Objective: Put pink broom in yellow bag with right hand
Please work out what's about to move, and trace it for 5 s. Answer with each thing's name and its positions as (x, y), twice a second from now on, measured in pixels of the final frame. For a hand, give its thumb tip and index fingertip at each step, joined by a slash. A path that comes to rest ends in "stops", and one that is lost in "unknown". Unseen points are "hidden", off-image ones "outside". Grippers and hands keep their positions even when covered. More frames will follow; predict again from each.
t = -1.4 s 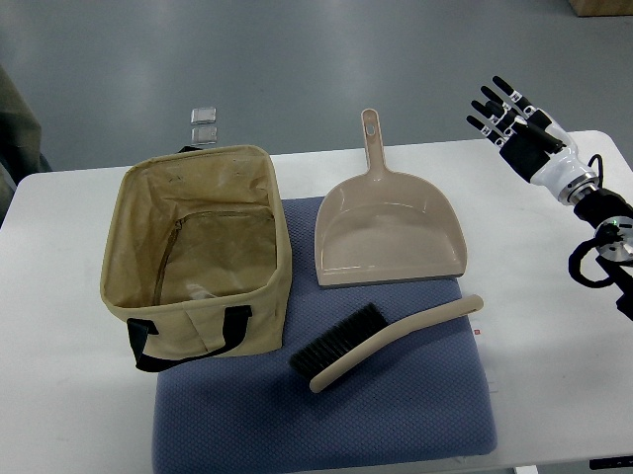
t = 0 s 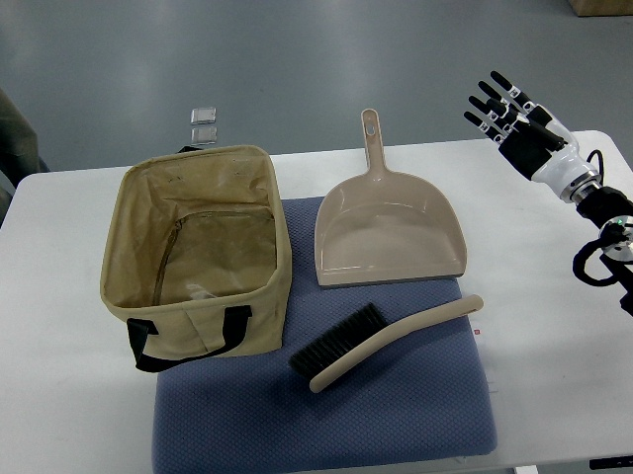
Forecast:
pink hand broom with black bristles: (378, 341) (378, 341) (378, 341) (378, 341) (378, 341) (378, 341) (378, 341) (378, 341) (374, 331) (384, 246) (346, 140)
black and white robot hand: (512, 124)/(466, 115) (488, 135)/(452, 123) (463, 145)/(438, 131) (438, 155)/(424, 139) (418, 257)/(379, 195) (431, 334)/(370, 278) (442, 339)/(385, 297) (438, 330)/(403, 312) (432, 299)/(411, 289) (448, 208)/(431, 199) (419, 99)/(401, 88)

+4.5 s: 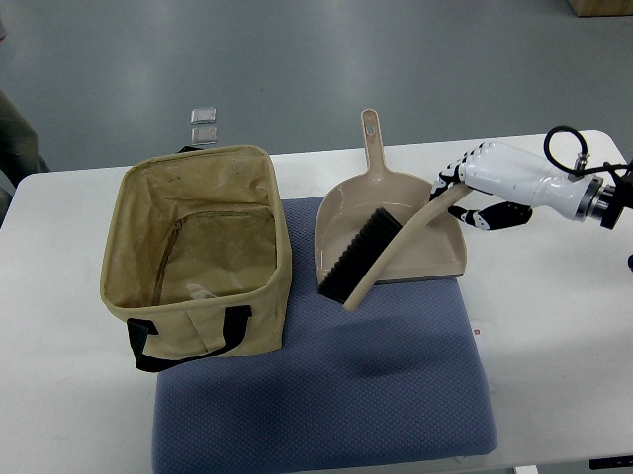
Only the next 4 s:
pink hand broom with black bristles: (385, 248) (346, 142) (256, 131) (209, 194) (217, 223) (227, 223) stops
black and white robot hand: (448, 209)/(431, 200) (419, 101)/(401, 89) (329, 77)/(308, 66) (268, 129)/(245, 120) (280, 141)/(249, 108) (309, 118)/(267, 43) (390, 93)/(359, 52) (471, 91)/(442, 81) (507, 109)/(468, 100)

